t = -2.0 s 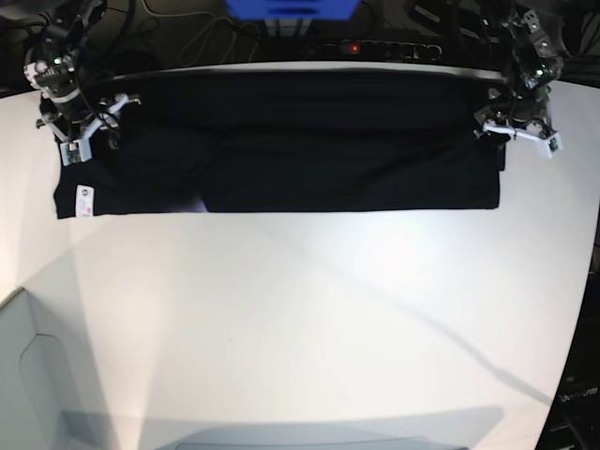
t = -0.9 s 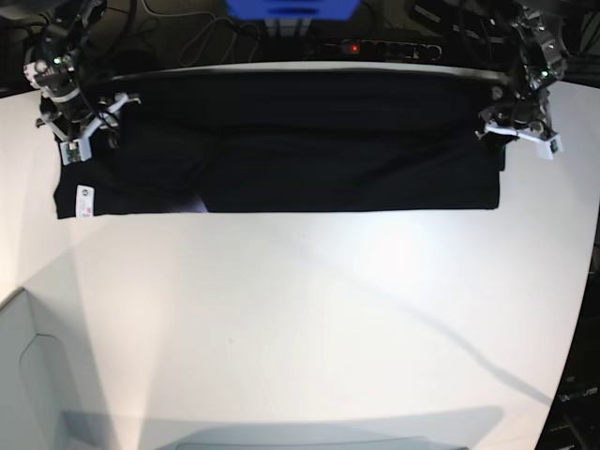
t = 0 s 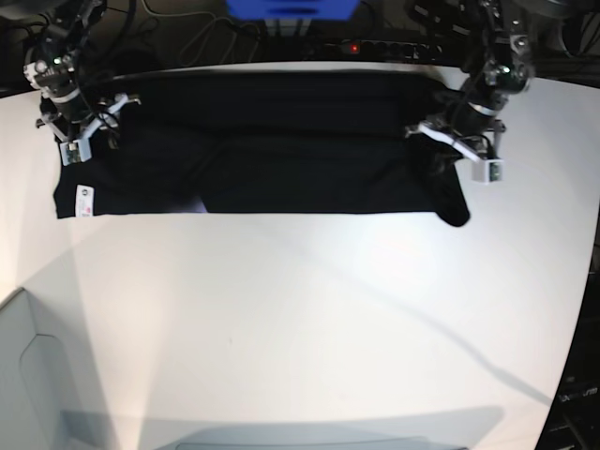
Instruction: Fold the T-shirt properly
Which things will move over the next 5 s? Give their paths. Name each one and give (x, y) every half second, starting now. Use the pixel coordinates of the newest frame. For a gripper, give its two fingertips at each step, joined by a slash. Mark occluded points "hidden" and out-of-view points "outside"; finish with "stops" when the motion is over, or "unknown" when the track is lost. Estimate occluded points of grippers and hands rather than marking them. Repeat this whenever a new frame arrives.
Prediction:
black T-shirt with orange sun print: (262, 143) (232, 145) (212, 145) stops
robot's left gripper: (433, 173)/(430, 174) (310, 170)/(307, 169) (235, 161)/(232, 159) (216, 172)/(214, 170) (217, 170)/(194, 150) (246, 154)/(228, 138) (204, 132)/(190, 110) (413, 207)/(390, 204) (403, 206)/(382, 207) (404, 202)/(383, 204) (404, 201)/(383, 202)
robot's right gripper: (120, 145)/(97, 150) (121, 145)/(98, 150) (120, 146)/(98, 151) (121, 146)/(98, 150) (120, 145)/(98, 150) (120, 146)/(98, 151) (100, 163)/(76, 164) (88, 166)/(62, 166) (87, 165)/(61, 166) (80, 170)/(55, 168) (84, 161)/(61, 158)

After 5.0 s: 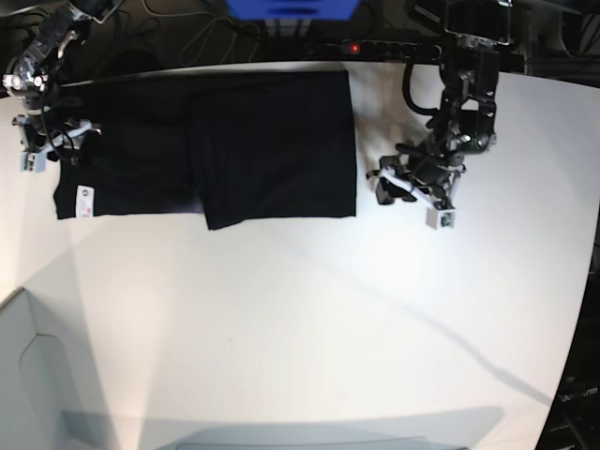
black T-shirt with orange sun print: (209, 146) (213, 149) (229, 151) (262, 150) (283, 154) (298, 153) stops
robot's left gripper: (404, 201)/(383, 202) (404, 199)/(384, 200) (385, 198)/(365, 201) (372, 195)/(352, 197) (398, 184)/(377, 186) (444, 164)/(424, 169) (454, 165)/(434, 170) (465, 167)/(446, 173) (498, 163)/(479, 171) (486, 148)/(468, 157) (388, 158)/(359, 167)
robot's right gripper: (84, 161)/(61, 158) (84, 164)/(80, 164) (96, 196)/(92, 197) (270, 178)/(265, 181) (326, 173)/(323, 176) (349, 168)/(345, 172) (328, 182)/(302, 208) (326, 114)/(308, 144) (361, 87)/(349, 123) (326, 112)/(313, 145) (273, 169)/(251, 197)

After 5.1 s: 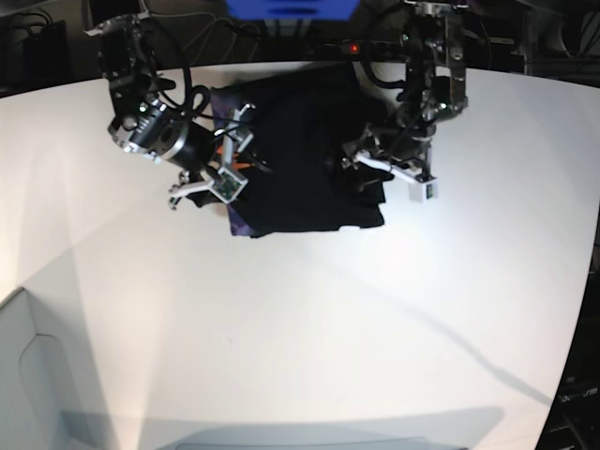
black T-shirt with orange sun print: (298, 153) (281, 170) (278, 172) (278, 172) (279, 171) (281, 166) (282, 161) (281, 164) (276, 178) (271, 191) (268, 199)
robot's left gripper: (377, 168)/(348, 176) (342, 225)/(312, 233) (377, 174)/(344, 179) (376, 145)/(346, 152) (384, 158)/(355, 166) (354, 142)/(341, 144) (350, 133)/(347, 133) (348, 100)/(346, 100) (320, 88)/(317, 88) (317, 131)/(315, 131) (331, 181)/(329, 181)
robot's right gripper: (267, 168)/(246, 195) (226, 198)/(201, 220) (222, 196)/(197, 218) (231, 195)/(206, 216) (230, 191)/(205, 212) (229, 194)/(204, 215) (231, 194)/(206, 215) (231, 194)/(206, 216) (235, 193)/(210, 214) (247, 191)/(222, 213) (243, 194)/(217, 216)

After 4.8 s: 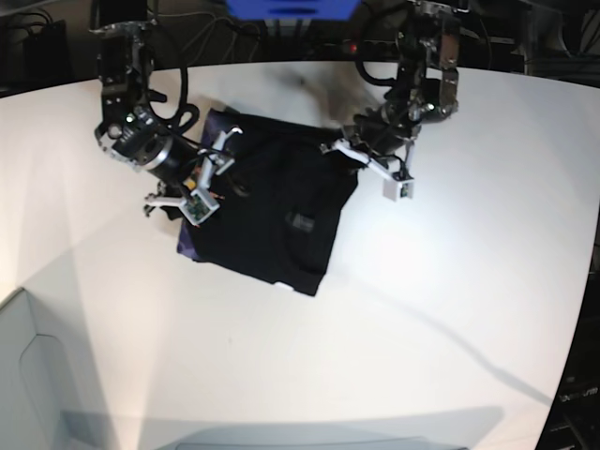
robot's left gripper: (341, 170)/(339, 170) (336, 145)/(334, 145) (337, 121)/(335, 122) (340, 135)/(338, 136) (342, 141)/(340, 142) (342, 150)/(340, 150) (342, 149)/(340, 150) (346, 146)/(344, 146) (347, 129)/(345, 129) (358, 134)/(337, 136) (412, 182)/(392, 191)
robot's right gripper: (246, 191)/(221, 213) (230, 207)/(204, 228) (237, 206)/(211, 226) (219, 212)/(192, 230) (219, 239)/(194, 253) (210, 206)/(181, 222) (253, 143)/(225, 161) (208, 137)/(182, 151) (208, 143)/(181, 156) (207, 159)/(179, 174) (205, 173)/(176, 189)

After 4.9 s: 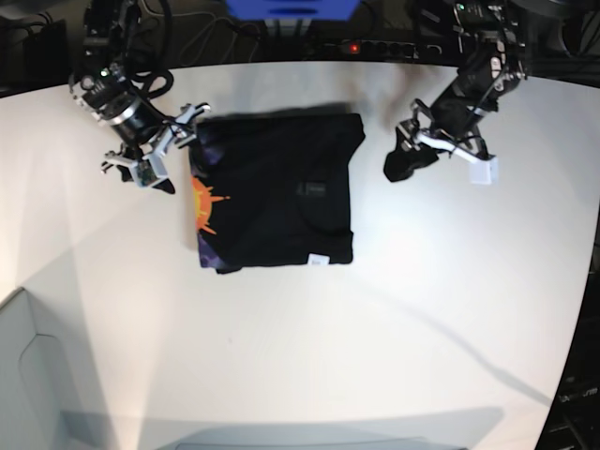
black T-shirt with orange sun print: (274, 191) (274, 191) (273, 192) (243, 210) (187, 192) (188, 188) (188, 186) (194, 184) (195, 183) (196, 182) (189, 174)
robot's left gripper: (409, 168)/(390, 176) (364, 196)/(345, 208) (331, 201)/(328, 203) (295, 248)/(291, 247) (213, 249)/(210, 244) (210, 269)/(198, 239) (316, 317)/(287, 296) (415, 215)/(384, 206) (436, 202)/(406, 196) (448, 166)/(420, 164) (479, 141)/(453, 144)
robot's right gripper: (205, 172)/(177, 188) (205, 180)/(176, 196) (206, 183)/(177, 199) (144, 199)/(114, 206) (104, 179)/(75, 178) (101, 177)/(72, 176) (100, 225)/(72, 225) (101, 185)/(75, 185) (110, 165)/(82, 165) (138, 163)/(110, 163) (142, 146)/(116, 145)

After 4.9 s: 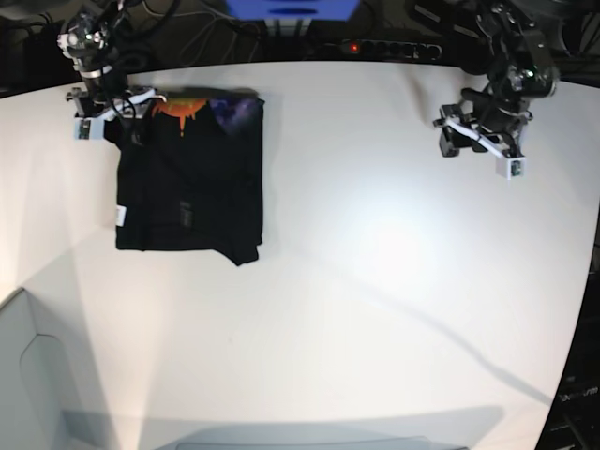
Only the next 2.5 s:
robot's left gripper: (475, 151)/(448, 153) (503, 108)/(489, 112) (536, 67)/(536, 67) (501, 24)/(501, 24) (445, 6)/(445, 6) (422, 3)/(422, 3)
robot's right gripper: (144, 141)/(118, 140) (112, 148)/(85, 146) (100, 97)/(88, 97) (99, 43)/(97, 44) (131, 6)/(130, 6) (168, 9)/(167, 9)

